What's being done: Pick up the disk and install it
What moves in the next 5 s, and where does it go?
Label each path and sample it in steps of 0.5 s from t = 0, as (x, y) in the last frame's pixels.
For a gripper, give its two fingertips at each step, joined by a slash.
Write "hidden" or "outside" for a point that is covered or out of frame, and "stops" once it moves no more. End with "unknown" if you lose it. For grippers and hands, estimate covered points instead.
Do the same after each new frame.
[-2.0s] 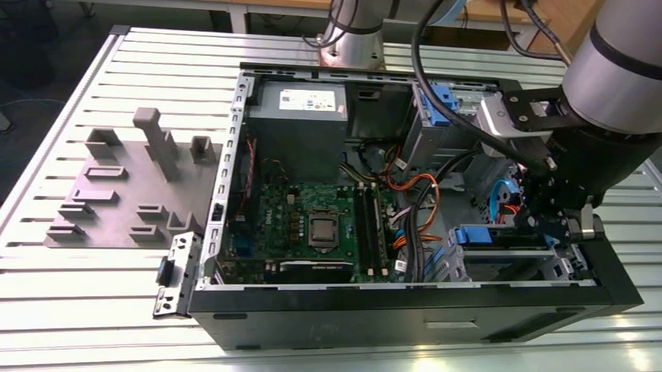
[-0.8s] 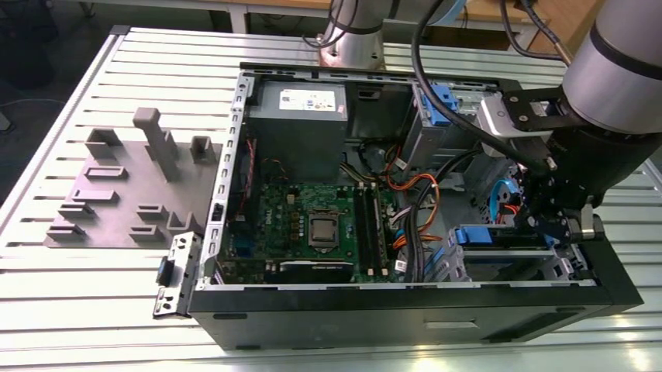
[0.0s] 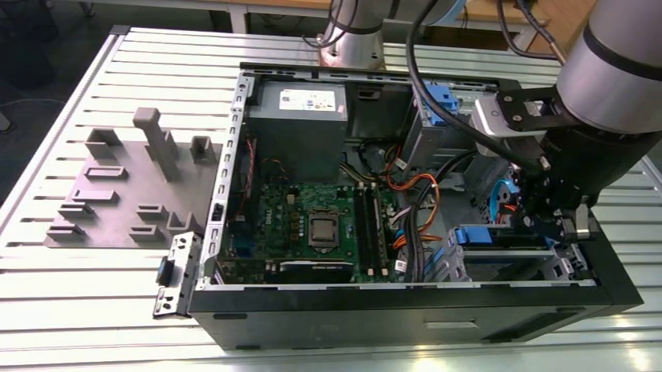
gripper: (522, 224)/(522, 225) (519, 224)/(519, 225) (518, 224)/(518, 225) (516, 224)/(517, 225) (514, 224)/(514, 225) (514, 223)/(514, 224) (518, 219)/(518, 219) (519, 214)/(520, 215) (519, 211)/(519, 211) (521, 206)/(521, 207) (522, 202)/(522, 202)

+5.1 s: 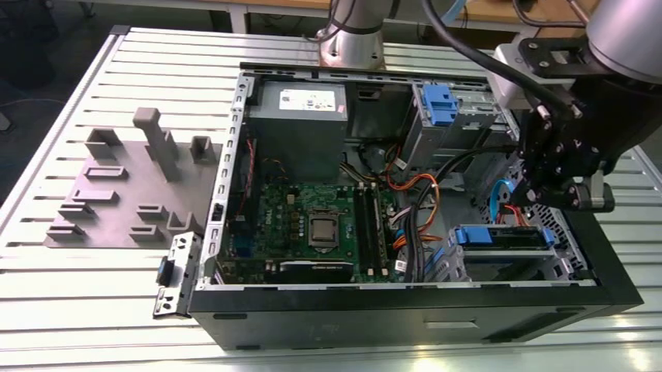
gripper: (522, 201)/(522, 201) (521, 198)/(522, 198) (520, 196)/(520, 196) (519, 192)/(520, 192) (520, 191)/(520, 192) (518, 187)/(522, 198) (517, 188)/(522, 199) (516, 186)/(522, 202) (515, 190)/(522, 206) stops

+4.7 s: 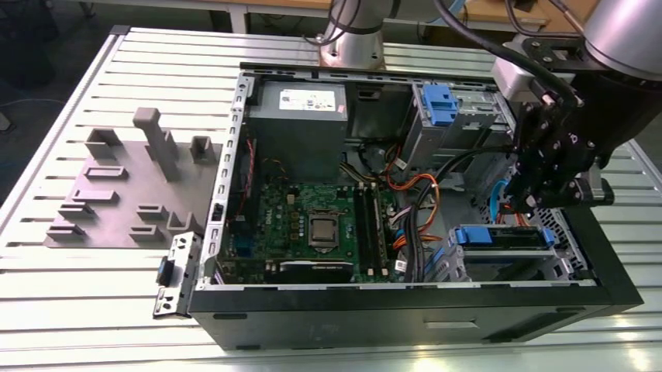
gripper: (514, 194)/(521, 210) (513, 194)/(520, 210) (512, 194)/(519, 210) (514, 199)/(516, 205) (514, 200)/(516, 204) (513, 201)/(515, 205) (511, 203)/(513, 207) (511, 204)/(513, 209) (512, 208)/(514, 213) (513, 212)/(515, 216) (512, 214)/(514, 219)

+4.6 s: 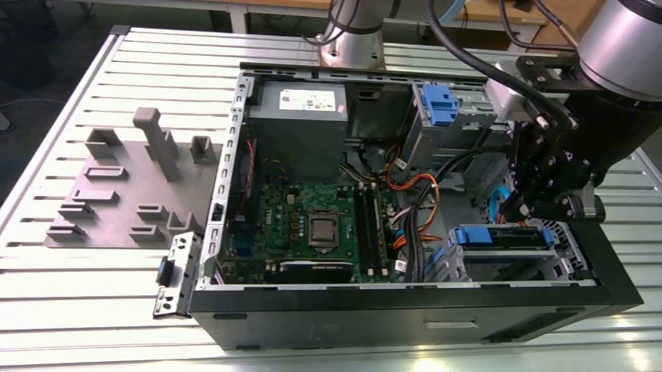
gripper: (513, 212)/(515, 217) (512, 214)/(514, 219) (513, 216)/(515, 221) (513, 219)/(515, 223) (514, 222)/(516, 227) stops

